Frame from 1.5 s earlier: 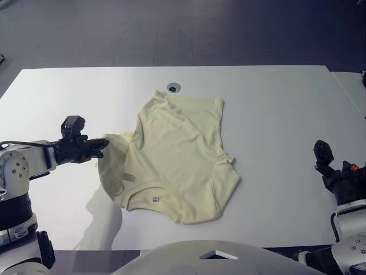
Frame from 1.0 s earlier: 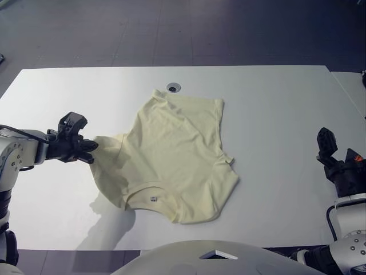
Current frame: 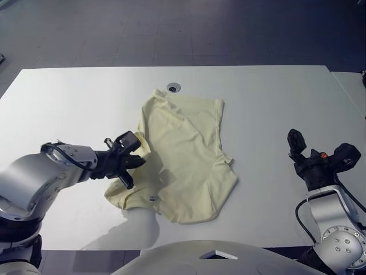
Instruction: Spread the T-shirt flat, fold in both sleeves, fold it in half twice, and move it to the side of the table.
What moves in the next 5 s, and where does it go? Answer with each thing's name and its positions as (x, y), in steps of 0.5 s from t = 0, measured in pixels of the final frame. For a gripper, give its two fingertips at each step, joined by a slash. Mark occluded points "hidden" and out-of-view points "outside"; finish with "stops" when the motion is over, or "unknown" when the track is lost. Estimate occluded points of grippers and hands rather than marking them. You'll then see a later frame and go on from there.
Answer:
pale yellow T-shirt: (177, 162) (178, 162) (178, 162) (178, 162) (178, 162) (190, 166) (202, 169) stops
left gripper: (145, 161)/(143, 163) (137, 137)/(117, 135) (128, 112)/(91, 107) (130, 109)/(89, 102) (131, 112)/(91, 105) (127, 113)/(85, 109) (123, 120)/(80, 118) (135, 130)/(94, 127) (144, 162)/(116, 147) (149, 203)/(139, 172) (166, 222)/(166, 190)
right gripper: (293, 129)/(345, 145) (263, 144)/(295, 159) (234, 158)/(245, 174) (227, 164)/(233, 177) (228, 170)/(230, 177) (251, 175)/(251, 179) (241, 168)/(243, 173) (229, 142)/(232, 149) (241, 163)/(246, 153) (259, 214)/(261, 179) (243, 220)/(235, 188)

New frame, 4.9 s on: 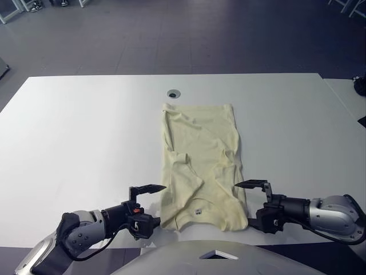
pale yellow T-shirt: (203, 169) (202, 174) (201, 179) (201, 180) (201, 163) (199, 145) (198, 141) (197, 140) (197, 142) (193, 147) (190, 153)
left gripper: (166, 221)/(166, 187) (164, 227)/(164, 204) (162, 233)/(162, 222) (161, 231)/(161, 228) (162, 179)/(162, 174) (164, 127)/(163, 122) (166, 111)/(165, 107) (165, 104)/(163, 97) (176, 114)/(158, 95) (175, 104)/(164, 81) (174, 93)/(170, 67)
right gripper: (243, 219)/(234, 185) (243, 222)/(237, 199) (243, 224)/(240, 212) (245, 218)/(244, 213) (245, 168)/(244, 160) (234, 129)/(234, 122) (227, 115)/(227, 110) (225, 102)/(226, 94) (206, 113)/(218, 92) (204, 134)/(210, 107) (202, 154)/(202, 121)

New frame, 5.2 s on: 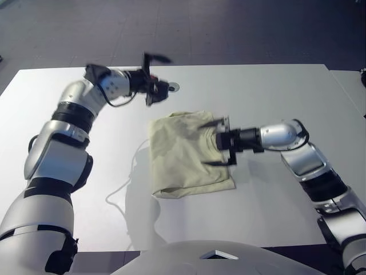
pale yellow T-shirt: (189, 155) (189, 155) (189, 155) (189, 155) (189, 156) (189, 156) (189, 159) (195, 173) (199, 174) (200, 163) (201, 151)
left gripper: (174, 89)/(173, 61) (166, 124)/(163, 94) (159, 160)/(153, 127) (156, 183)/(151, 152) (161, 188)/(161, 164) (165, 192)/(170, 176) (167, 189)/(169, 185) (168, 206)/(166, 200) (170, 196)/(166, 186) (173, 160)/(168, 152) (173, 127)/(171, 119)
right gripper: (201, 163)/(198, 127) (218, 160)/(223, 128) (236, 157)/(248, 129) (242, 159)/(256, 135) (234, 170)/(238, 149) (225, 182)/(221, 164) (221, 187)/(217, 179) (232, 205)/(232, 198) (237, 195)/(239, 187) (231, 162)/(236, 155) (225, 120)/(228, 116)

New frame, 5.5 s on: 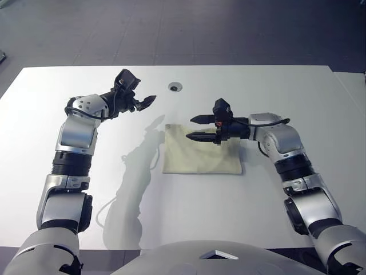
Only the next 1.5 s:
pale yellow T-shirt: (202, 151) (203, 147) (248, 132) (284, 119)
left gripper: (156, 96)/(138, 85) (165, 92)/(138, 74) (162, 90)/(130, 80) (159, 88)/(123, 84)
right gripper: (185, 136)/(190, 120) (193, 159)/(196, 135) (235, 134)/(254, 121) (268, 114)/(301, 110)

